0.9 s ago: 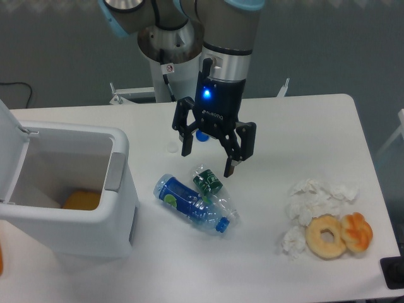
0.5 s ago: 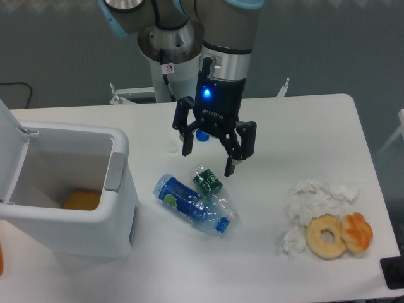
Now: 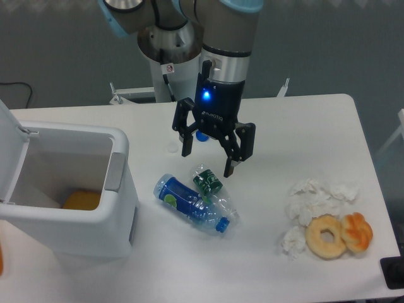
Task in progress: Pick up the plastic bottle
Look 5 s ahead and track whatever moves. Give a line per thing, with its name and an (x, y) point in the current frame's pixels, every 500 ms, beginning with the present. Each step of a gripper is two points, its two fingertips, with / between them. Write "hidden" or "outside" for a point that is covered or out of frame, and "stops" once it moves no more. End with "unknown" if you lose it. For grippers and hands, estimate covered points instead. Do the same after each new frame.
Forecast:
gripper: (227, 175)/(188, 156) (211, 167)/(175, 149) (208, 172)/(175, 152) (212, 189)/(185, 165) (186, 198)/(161, 173) (187, 200)/(164, 174) (171, 204)/(165, 174) (163, 198)/(166, 168) (166, 193)/(173, 163) (173, 199)/(181, 169) (174, 208)/(183, 178)

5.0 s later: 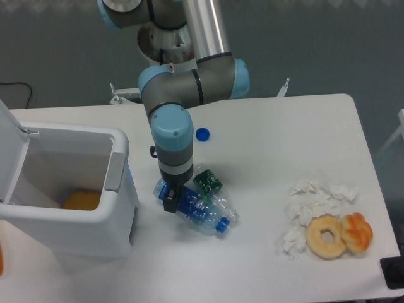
blue plastic bottle with blue cap: (191, 204) (191, 204) (191, 204) (191, 204) (192, 203) (192, 204) (192, 205) (194, 206) (207, 209) (225, 209) (240, 205)
gripper: (174, 208)/(183, 178) (176, 210)/(185, 179) (180, 214)/(189, 183) (181, 214)/(189, 184) (183, 212)/(189, 186) (184, 213)/(190, 188) (185, 212)/(190, 191) (185, 213)/(190, 192) (193, 218)/(198, 196) (217, 219)/(220, 196) (235, 212)/(237, 190)

